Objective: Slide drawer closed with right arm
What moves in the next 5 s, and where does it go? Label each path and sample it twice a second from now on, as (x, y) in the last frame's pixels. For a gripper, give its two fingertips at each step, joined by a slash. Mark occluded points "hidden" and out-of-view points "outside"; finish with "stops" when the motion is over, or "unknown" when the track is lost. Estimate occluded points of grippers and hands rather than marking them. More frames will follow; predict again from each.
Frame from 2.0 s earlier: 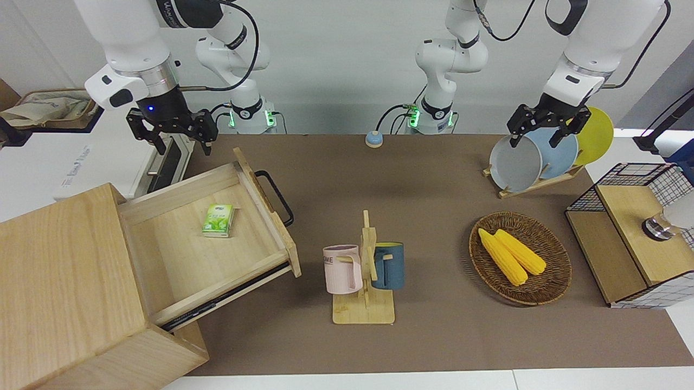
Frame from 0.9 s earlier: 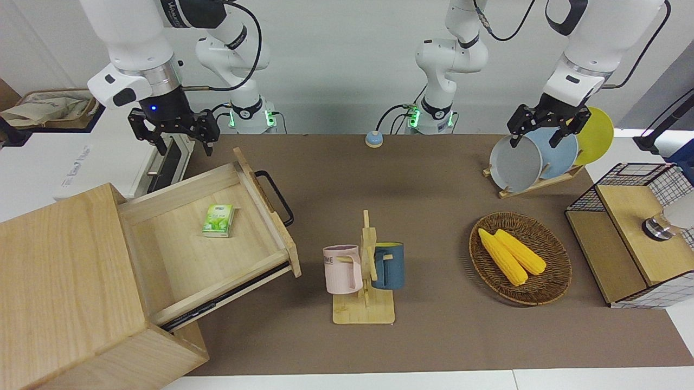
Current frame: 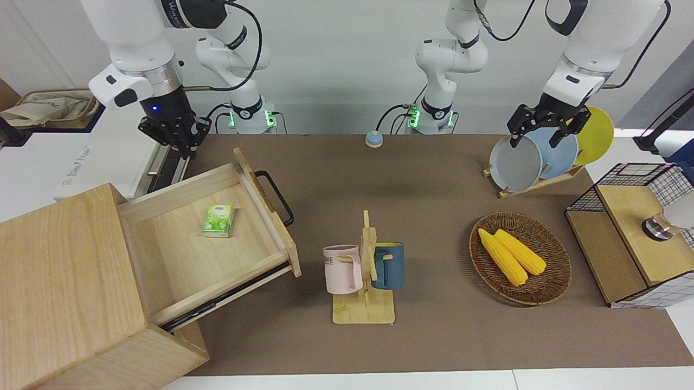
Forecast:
robot's right gripper: (185, 157)/(194, 157) (189, 157)/(190, 157) (189, 152)/(190, 152) (202, 139)/(203, 139) (247, 131)/(247, 131) (287, 137)/(288, 137) (314, 164)/(314, 165) (311, 187)/(311, 188) (314, 198)/(314, 198) (302, 209)/(303, 209) (296, 220)/(296, 220)

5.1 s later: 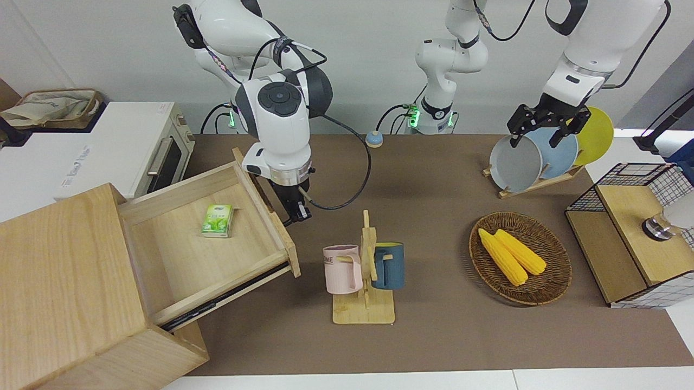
wooden drawer with black handle: (206, 239) (188, 247) (167, 256) (148, 265) (129, 274) (111, 282) (98, 288) (85, 294) stops
small green packet: (217, 221) (199, 228) (177, 238) (159, 246) (140, 255) (128, 260) hidden hidden hidden hidden hidden
robot's right gripper: (296, 222)/(296, 222) (279, 230)/(279, 230) (261, 238)/(261, 238) (245, 251)/(245, 252) (225, 255)/(225, 256) (203, 258)/(203, 259) (186, 256)/(186, 257) (187, 255)/(187, 255) (186, 253)/(186, 253) (196, 249)/(197, 249) (246, 218)/(247, 218)

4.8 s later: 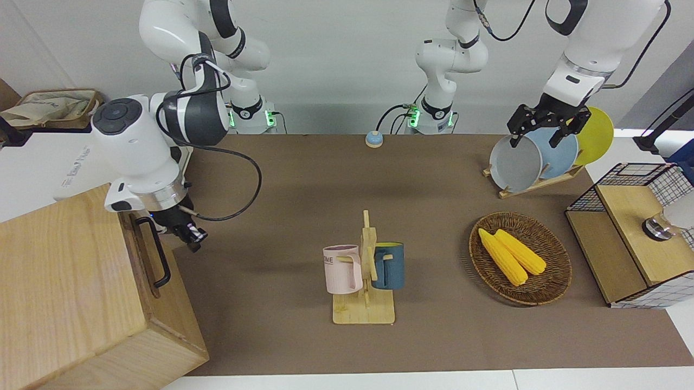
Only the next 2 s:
robot's right gripper: (230, 232)/(230, 232) (254, 193)/(254, 193) (227, 169)/(228, 169) (199, 159)/(199, 159) (186, 160)/(188, 159)

